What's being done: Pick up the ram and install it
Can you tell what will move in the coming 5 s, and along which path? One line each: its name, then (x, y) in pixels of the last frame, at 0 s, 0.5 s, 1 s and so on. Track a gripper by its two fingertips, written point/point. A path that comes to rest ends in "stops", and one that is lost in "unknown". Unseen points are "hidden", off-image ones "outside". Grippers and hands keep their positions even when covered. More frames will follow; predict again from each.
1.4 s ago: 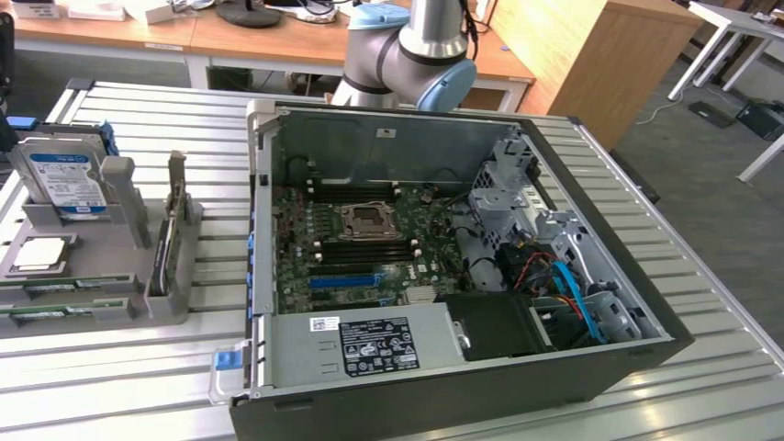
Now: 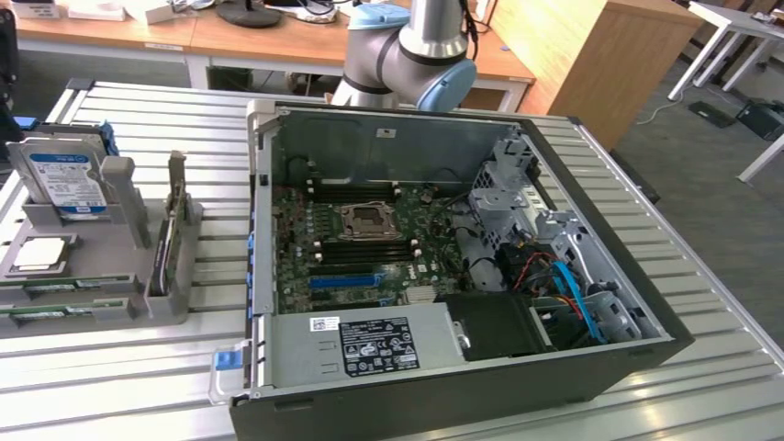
black robot gripper: (4, 152)/(16, 140) (6, 160)/(18, 145) (7, 168)/(21, 151) (9, 174)/(23, 156) (11, 178)/(25, 160) (13, 182)/(27, 164) (15, 186)/(29, 169) (17, 190)/(31, 173) (20, 194)/(34, 178) (21, 198)/(36, 182) (23, 202)/(38, 185)

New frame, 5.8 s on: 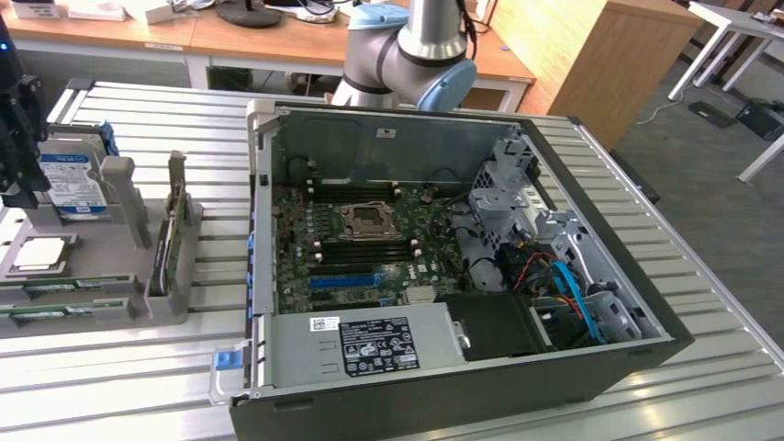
black robot gripper: (26, 207)/(40, 190) (28, 210)/(42, 193) (30, 214)/(44, 196) (32, 217)/(45, 200) (34, 220)/(47, 203) (35, 223)/(48, 206) (37, 226)/(49, 209) (39, 229)/(51, 212) (40, 232)/(52, 215) stops

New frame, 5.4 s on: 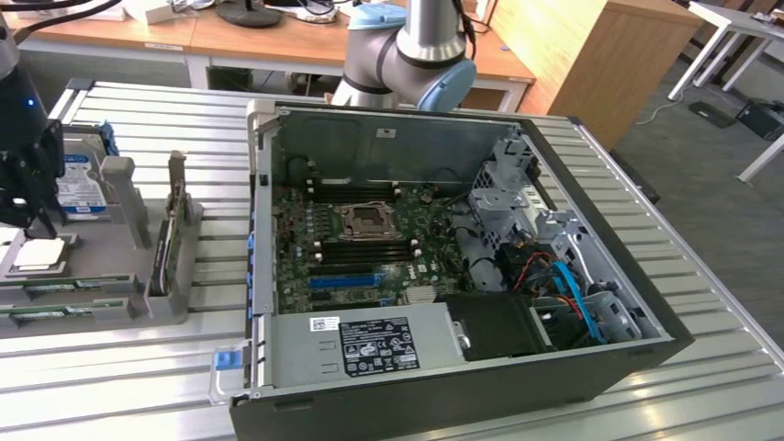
black robot gripper: (43, 238)/(55, 222) (44, 239)/(56, 223) (44, 241)/(56, 224) (43, 241)/(56, 225) (42, 245)/(55, 228) (40, 248)/(53, 231) (38, 253)/(51, 236) (35, 258)/(48, 240) (32, 262)/(46, 245) (30, 266)/(44, 249) (28, 270)/(43, 252)

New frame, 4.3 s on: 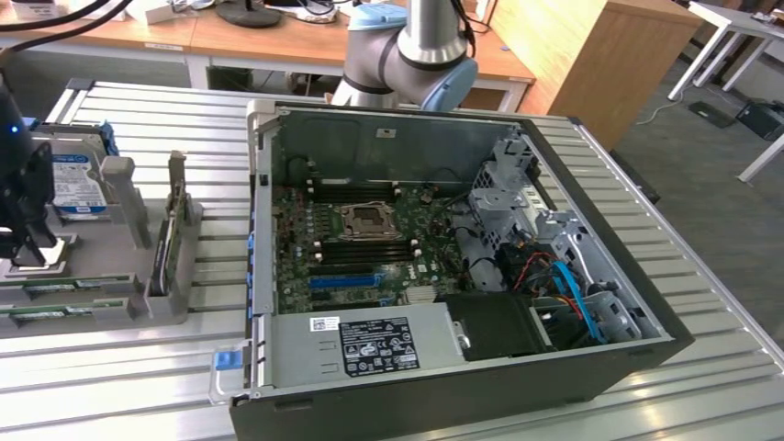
black robot gripper: (31, 265)/(44, 247) (29, 268)/(43, 251) (28, 271)/(43, 252) (29, 272)/(44, 253) (31, 274)/(45, 256) (33, 278)/(47, 260) (35, 282)/(49, 264) (37, 285)/(50, 267) stops

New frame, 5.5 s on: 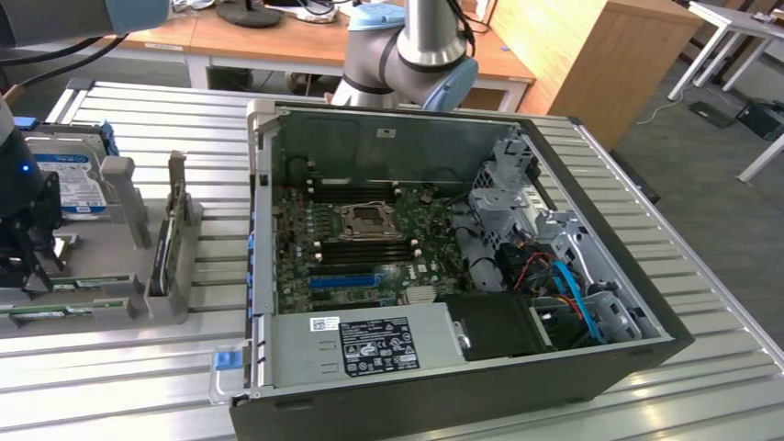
black robot gripper: (38, 290)/(50, 272) (39, 292)/(51, 273) (41, 294)/(53, 275) (42, 295)/(54, 277) (42, 297)/(55, 278) (43, 298)/(56, 279) (45, 300)/(57, 280) stops

